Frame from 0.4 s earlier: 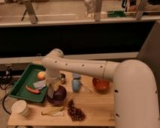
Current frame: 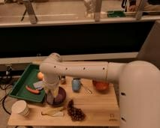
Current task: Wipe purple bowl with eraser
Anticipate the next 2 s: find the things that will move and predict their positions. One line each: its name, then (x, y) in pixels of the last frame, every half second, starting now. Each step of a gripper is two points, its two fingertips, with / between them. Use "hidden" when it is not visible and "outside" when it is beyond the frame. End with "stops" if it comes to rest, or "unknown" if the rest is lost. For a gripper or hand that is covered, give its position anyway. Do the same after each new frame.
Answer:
grey eraser: (50, 98) (59, 98) (62, 91) (60, 90) (58, 90)
robot's right gripper: (50, 94)/(49, 94) (60, 94)/(59, 93) (63, 86)/(62, 85) (57, 86)/(56, 86) (57, 87)/(56, 86)

